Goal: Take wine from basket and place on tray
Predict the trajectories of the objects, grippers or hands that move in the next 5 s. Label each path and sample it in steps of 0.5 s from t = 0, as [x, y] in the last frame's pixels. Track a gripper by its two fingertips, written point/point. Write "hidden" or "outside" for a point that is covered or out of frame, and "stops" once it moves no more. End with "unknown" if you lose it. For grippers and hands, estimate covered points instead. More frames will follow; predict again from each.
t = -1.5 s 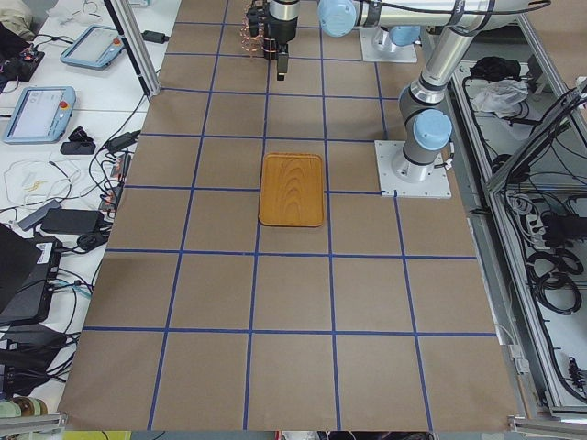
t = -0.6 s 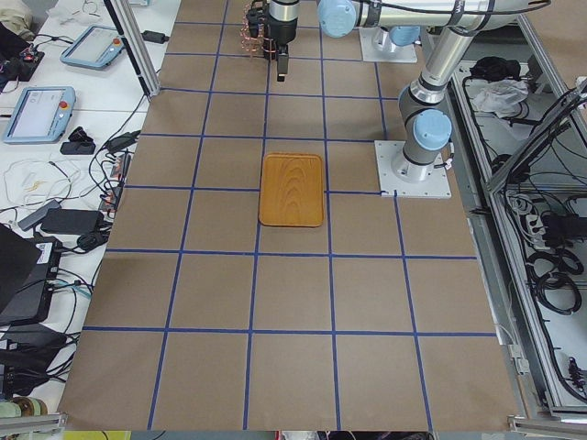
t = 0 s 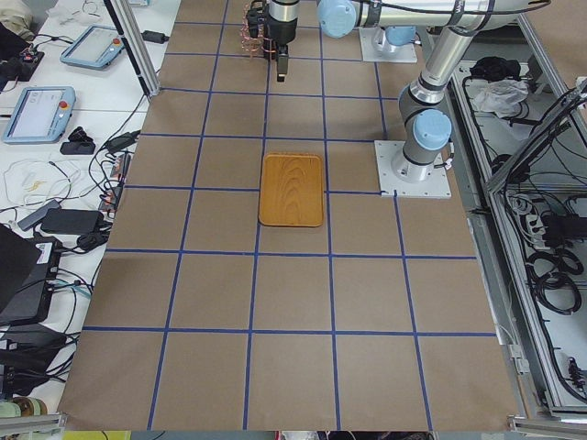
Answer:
dark wine bottle: hidden hidden hidden hidden hidden hidden hidden [306, 12] [304, 44] [303, 72] [306, 84]
robot's left gripper: [281, 82]/[279, 63] [281, 82]/[279, 63] [281, 83]/[279, 64] [281, 83]/[279, 64] [281, 83]/[279, 64] [281, 83]/[279, 65] [280, 83]/[278, 64] [280, 83]/[278, 64] [278, 84]/[276, 65] [275, 95]/[271, 75] [276, 103]/[270, 82]
robot's right gripper: outside outside outside outside outside outside outside outside [302, 19]/[304, 15] [301, 57]/[304, 53] [306, 70]/[309, 65]

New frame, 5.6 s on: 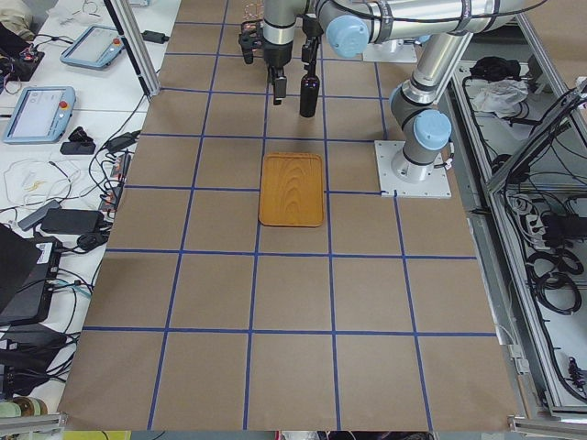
dark wine bottle: [309, 92] [309, 92] [309, 92] [309, 92] [309, 92] [309, 92] [309, 92] [309, 92] [308, 91] [306, 93] [296, 112]
robot's left gripper: [277, 104]/[271, 84] [280, 103]/[275, 83] [284, 88]/[280, 68] [297, 66]/[298, 47] [311, 66]/[315, 49] [310, 72]/[313, 55] [308, 78]/[311, 62] [310, 82]/[314, 68] [311, 81]/[314, 71] [309, 78]/[311, 71] [296, 70]/[298, 64]
robot's right gripper: [302, 72]/[308, 63] [282, 37]/[288, 24] outside outside stops

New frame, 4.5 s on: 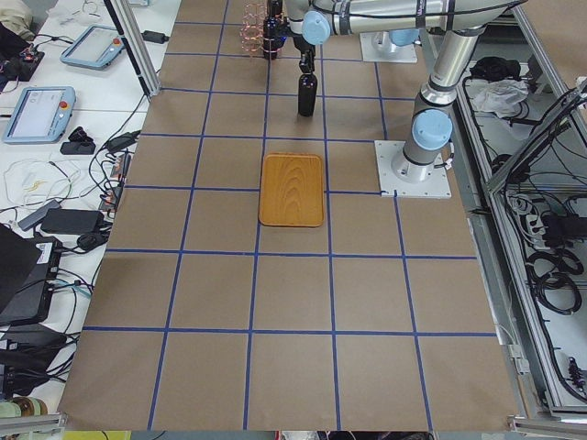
dark wine bottle: [307, 91] [297, 110] [286, 129] [279, 149] [284, 170] stops
robot's left gripper: [310, 78]/[312, 72] [298, 70]/[300, 64] [282, 97]/[284, 90] [282, 137]/[284, 129] [286, 160]/[287, 151] [285, 161]/[286, 153] [285, 160]/[286, 151] [284, 162]/[285, 147] [277, 144]/[275, 123] [270, 105]/[263, 86] [269, 80]/[267, 62]

